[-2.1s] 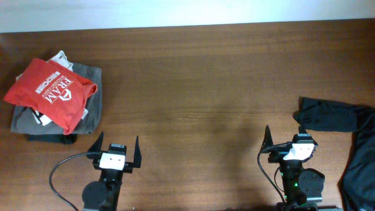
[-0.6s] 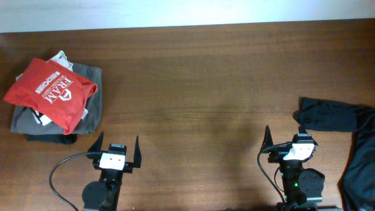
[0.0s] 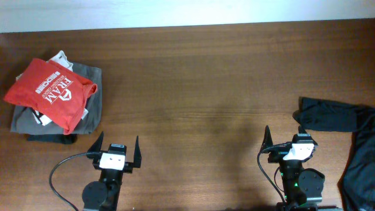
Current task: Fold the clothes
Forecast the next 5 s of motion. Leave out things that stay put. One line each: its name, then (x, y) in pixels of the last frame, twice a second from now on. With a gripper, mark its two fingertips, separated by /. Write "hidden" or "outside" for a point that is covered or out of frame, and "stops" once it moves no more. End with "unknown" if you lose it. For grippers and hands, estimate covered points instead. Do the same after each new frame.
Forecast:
black leggings with red waistband: (359, 141) (359, 141) (359, 141) (359, 141) (359, 141) (359, 141) (359, 141) (334, 125) (319, 120) (317, 121) (312, 118)
robot's left gripper: (104, 133)/(135, 137) (104, 134)/(136, 137) (105, 130)/(137, 134) (111, 118)/(141, 122) (120, 120)/(148, 125) (120, 120)/(148, 124) (120, 117)/(148, 122) (120, 112)/(148, 117) stops
robot's right gripper: (268, 127)/(300, 127) (266, 129)/(295, 129) (270, 124)/(301, 125) (273, 102)/(303, 106) (295, 114)/(323, 123) (295, 114)/(320, 122) (313, 118)/(313, 118) (315, 34)/(317, 35) (319, 64)/(349, 78) (304, 112)/(333, 122) (292, 129)/(311, 136)

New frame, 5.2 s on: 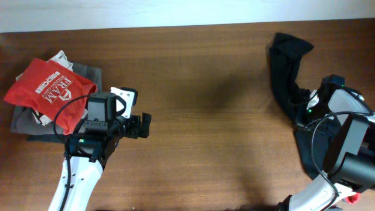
black leggings with red waistband: (311, 117) (270, 105) (234, 87) (234, 87) (234, 87) (234, 87) (234, 87) (228, 88) (207, 87) (190, 82) (190, 82)
robot's left gripper: (121, 113)/(149, 117) (121, 107)/(149, 112) (122, 106)/(150, 111) (137, 102)/(162, 110) (165, 115)/(188, 120) (194, 125)/(209, 127) (197, 127)/(206, 128) (200, 125)/(200, 125) (115, 80)/(125, 78) (114, 103)/(138, 96) (143, 131)/(162, 125)
robot's right gripper: (297, 129)/(297, 130) (243, 92)/(243, 92) (262, 69)/(290, 75) (309, 85)/(339, 97) (322, 100)/(357, 114) (316, 111)/(351, 126) stops

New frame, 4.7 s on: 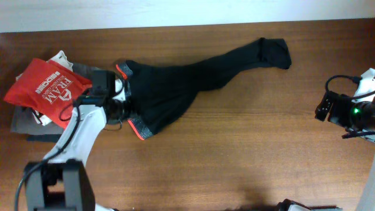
black leggings with red waistband: (190, 82) (190, 82) (187, 83) (179, 91) (170, 98) (170, 98) (185, 91) (183, 97) stops
robot's left gripper: (128, 115)/(143, 110) (147, 131)/(167, 126) (150, 138)/(150, 138) (118, 148)/(118, 148) (119, 145)/(120, 145) (120, 143)/(121, 143) (121, 141)/(121, 141) (121, 141)/(121, 141) (121, 141)/(121, 141) (115, 140)/(125, 138) (118, 130)/(128, 129)
robot's right gripper: (317, 110)/(351, 125) (317, 110)/(351, 125) (317, 109)/(352, 124) (287, 94)/(315, 99) (236, 79)/(260, 76) (251, 81)/(251, 81) (305, 27)/(311, 29) (284, 75)/(310, 83) (273, 78)/(298, 85) (272, 87)/(288, 91) (288, 101)/(288, 101)

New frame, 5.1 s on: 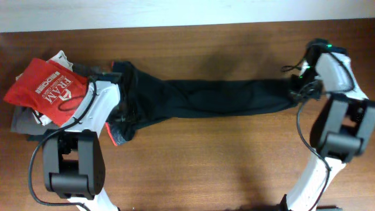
black leggings with red waistband: (183, 101) (189, 103) (189, 103) (193, 87) (202, 48) (196, 57) (179, 108) (182, 113) stops
robot's left gripper: (118, 121)/(128, 119) (122, 79)/(141, 74) (124, 67)/(140, 61) (137, 67)/(143, 65) (139, 41)/(139, 41) (113, 27)/(113, 26) (127, 75)/(128, 75) (126, 87)/(126, 87) stops
robot's right gripper: (295, 101)/(296, 101) (307, 100)/(307, 100) (307, 100)/(307, 100) (307, 100)/(307, 100) (307, 87)/(307, 87) (337, 55)/(341, 57) (317, 96)/(320, 96) (282, 103)/(292, 106) (254, 105)/(270, 106) (260, 96)/(277, 98) (262, 96)/(275, 98)

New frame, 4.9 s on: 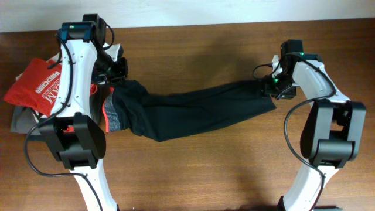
black leggings with red waistband: (182, 113) (182, 113) (182, 113) (189, 108) (208, 82) (218, 91) (210, 108) (206, 119) (207, 119) (205, 120) (205, 122)
robot's left gripper: (125, 86)/(126, 86) (125, 86)/(126, 86) (125, 86)/(126, 86) (125, 78)/(126, 78) (124, 31)/(124, 31) (136, 77)/(137, 77) (149, 127)/(150, 127) (139, 140)/(145, 140) (136, 115)/(145, 115) (129, 161)/(149, 159) (140, 118)/(154, 117)
robot's right gripper: (262, 95)/(276, 96) (262, 98)/(272, 99) (267, 102)/(267, 102) (289, 96)/(289, 96) (342, 79)/(342, 79) (337, 102)/(337, 102) (321, 131)/(321, 131) (333, 144)/(337, 147) (326, 124)/(332, 128) (319, 119)/(326, 124) (305, 111)/(313, 117)

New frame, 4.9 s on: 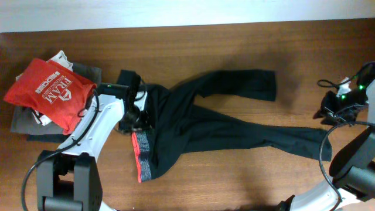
black leggings with red waistband: (205, 122) (205, 122) (205, 122) (205, 122) (212, 122) (212, 122) (212, 122) (212, 122) (212, 122) (213, 122) (216, 121)
robot's left gripper: (140, 129)/(155, 127) (143, 111)/(156, 109) stops
robot's right gripper: (313, 117)/(320, 121) (273, 84)/(290, 87) (264, 85)/(282, 88) (269, 89)/(269, 89) (329, 71)/(331, 72) (326, 73)/(341, 77) (309, 74)/(326, 80) (301, 71)/(316, 77) (300, 74)/(304, 76) (314, 51)/(315, 51) (332, 85)/(335, 86)

